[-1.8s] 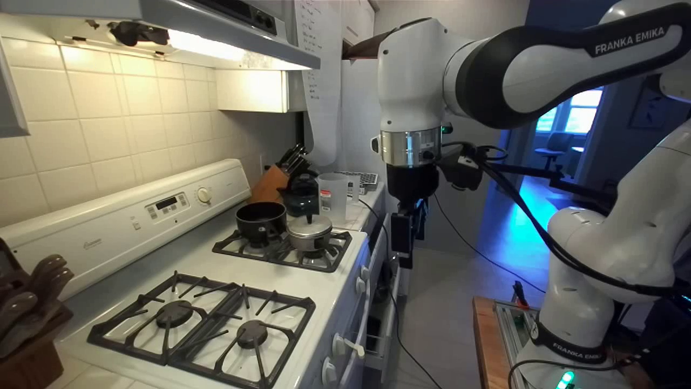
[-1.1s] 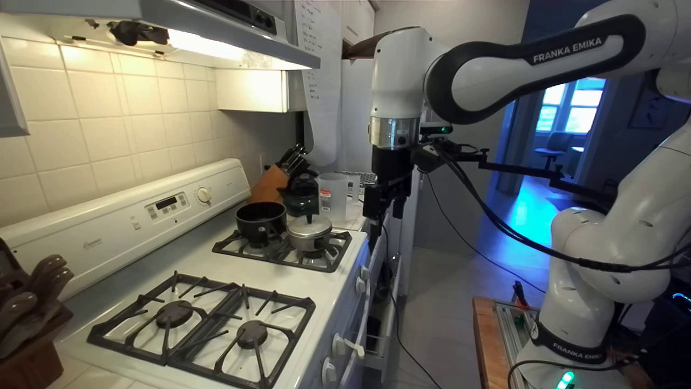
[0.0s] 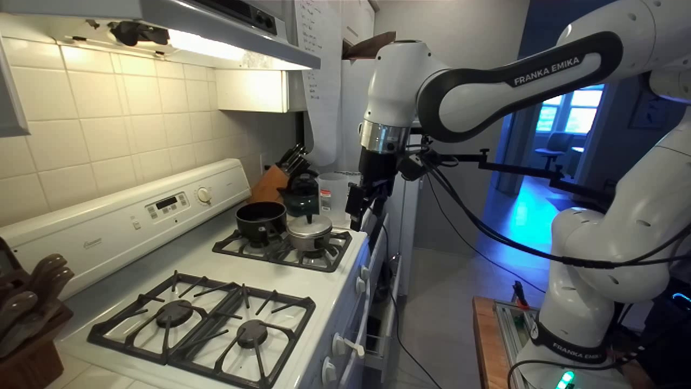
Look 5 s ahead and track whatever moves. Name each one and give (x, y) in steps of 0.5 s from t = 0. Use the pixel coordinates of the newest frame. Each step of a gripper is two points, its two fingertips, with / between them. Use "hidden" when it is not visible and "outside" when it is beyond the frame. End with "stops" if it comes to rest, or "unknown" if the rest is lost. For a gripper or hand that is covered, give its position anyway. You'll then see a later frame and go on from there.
gripper: (375, 215)/(355, 228) (362, 199)/(337, 204) (355, 205)/(330, 207) (363, 204)/(337, 206) (359, 203)/(337, 206) (351, 201)/(333, 207) (340, 199)/(324, 208) (336, 197)/(320, 205) stops

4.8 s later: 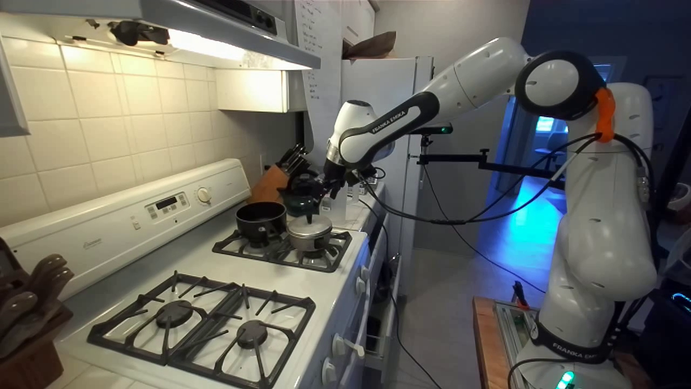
gripper: (332, 198)/(316, 207) (327, 201)/(313, 210) (322, 204)/(308, 214) (318, 207)/(304, 217) (315, 209)/(302, 220) (311, 212)/(300, 220) (309, 214)/(301, 220) (306, 216)/(303, 219) (310, 213)/(300, 221) (313, 215)/(304, 222) (310, 218)/(307, 221)

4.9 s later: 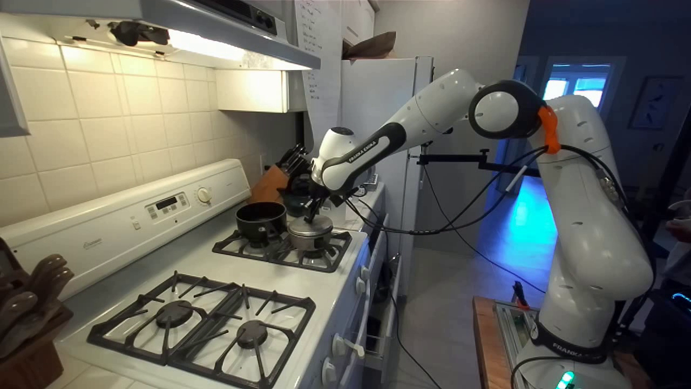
silver pot lid with black knob: (310, 225) (310, 225) (307, 223) (304, 222) (300, 221) (300, 230) (295, 245) (288, 256) (280, 268) (274, 280) (268, 291)
gripper: (311, 218)/(307, 221) (310, 218)/(307, 221) (306, 215)/(302, 218) (302, 212)/(299, 215) (300, 212)/(296, 216) (298, 220)/(295, 223) (294, 234)/(291, 238) (293, 240)/(291, 245) (280, 252)/(280, 258) (266, 272)/(267, 278) (261, 281)/(262, 288)

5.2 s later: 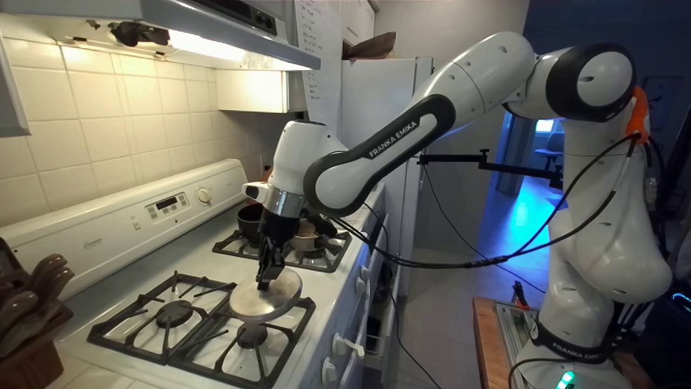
silver pot lid with black knob: (266, 295) (264, 296) (244, 318) (224, 346) (204, 373) (192, 388) (186, 388) stops
gripper: (261, 281)/(262, 288) (260, 283)/(261, 289) (239, 302)/(241, 310) (216, 332)/(219, 341) (196, 361)/(200, 370) (177, 386)/outside outside outside outside outside outside

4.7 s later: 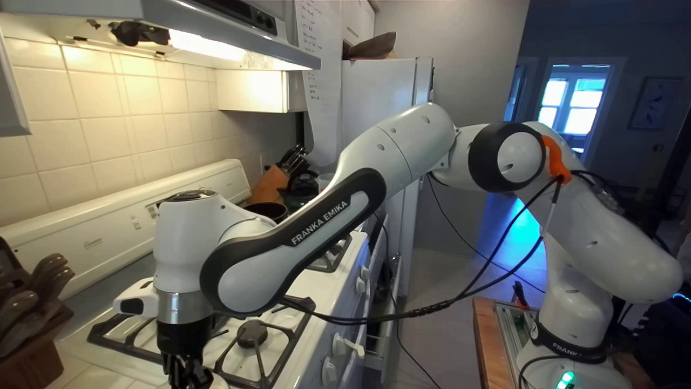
gripper: outside outside (171, 378)/outside (166, 344)/(183, 378) (215, 288)/(216, 318) (258, 270)/(248, 297) (290, 248)/(274, 267) (310, 234)/(294, 251) (311, 234)/(295, 251) (323, 218)/(301, 227) (333, 208)/(311, 216)

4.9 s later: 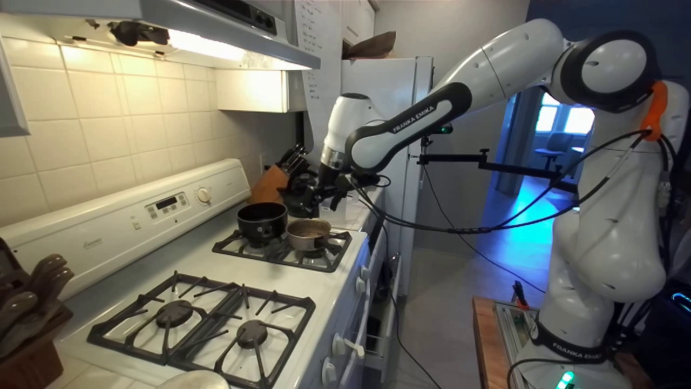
gripper: (331, 209)/(310, 217) (341, 201)/(325, 210) (344, 199)/(329, 208) (344, 199)/(329, 208) (345, 200)/(333, 209) (357, 193)/(348, 202) (356, 188)/(352, 199) (352, 185)/(351, 198) (349, 182)/(350, 196) (349, 176)/(351, 191) (349, 175)/(351, 190)

